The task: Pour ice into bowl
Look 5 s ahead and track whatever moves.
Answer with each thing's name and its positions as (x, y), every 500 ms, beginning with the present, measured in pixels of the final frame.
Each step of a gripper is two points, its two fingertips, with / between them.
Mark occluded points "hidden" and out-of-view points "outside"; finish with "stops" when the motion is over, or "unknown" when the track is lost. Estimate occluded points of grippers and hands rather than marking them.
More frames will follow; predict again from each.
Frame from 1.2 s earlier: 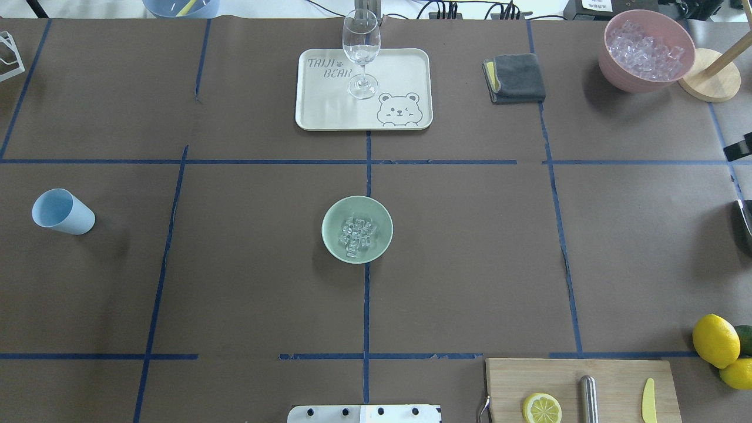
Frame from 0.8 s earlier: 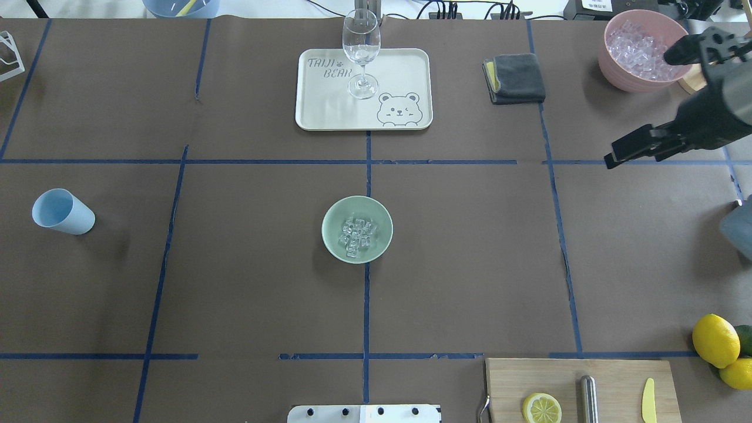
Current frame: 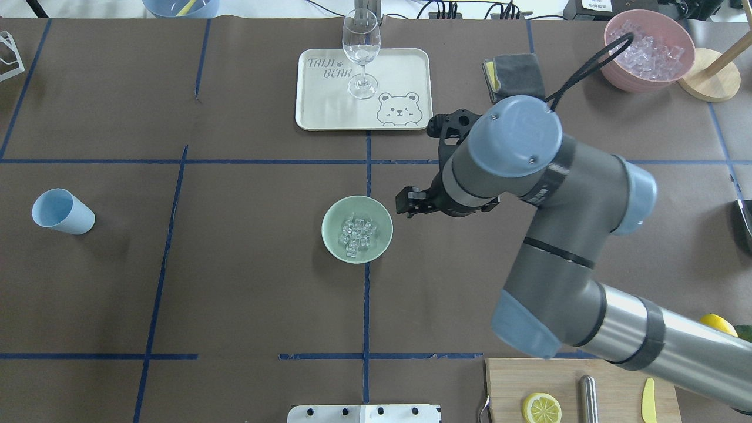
green bowl with ice cubes: (357, 229) (357, 229) (357, 229) (356, 229) (360, 212) (406, 189) (492, 188) (570, 200) (614, 210) (649, 218) (652, 220)
robot's right gripper: (410, 213)/(458, 211) (370, 225)/(415, 227) (370, 230)/(405, 231) (384, 231)/(391, 231) (388, 218)/(390, 218) (438, 187)/(440, 187) (522, 181)/(524, 181) (619, 201)/(621, 201) (659, 207)/(661, 207) (673, 213)/(674, 212) (673, 210)/(683, 208)

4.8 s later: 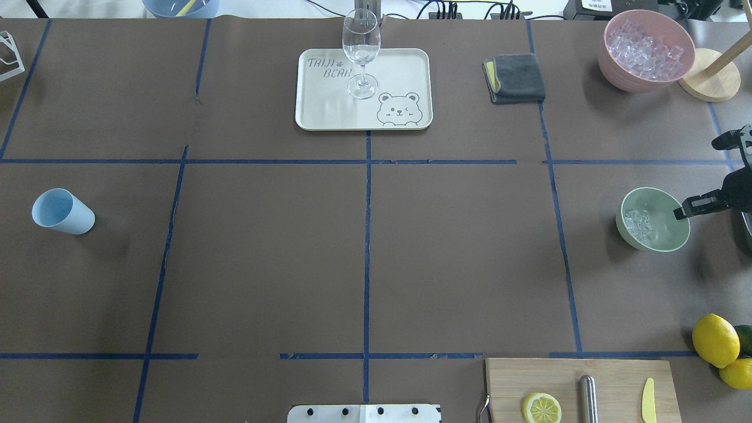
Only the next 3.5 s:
robot's right gripper: (675, 214)/(677, 214) (681, 193)/(707, 189) (743, 180)/outside outside outside outside outside outside

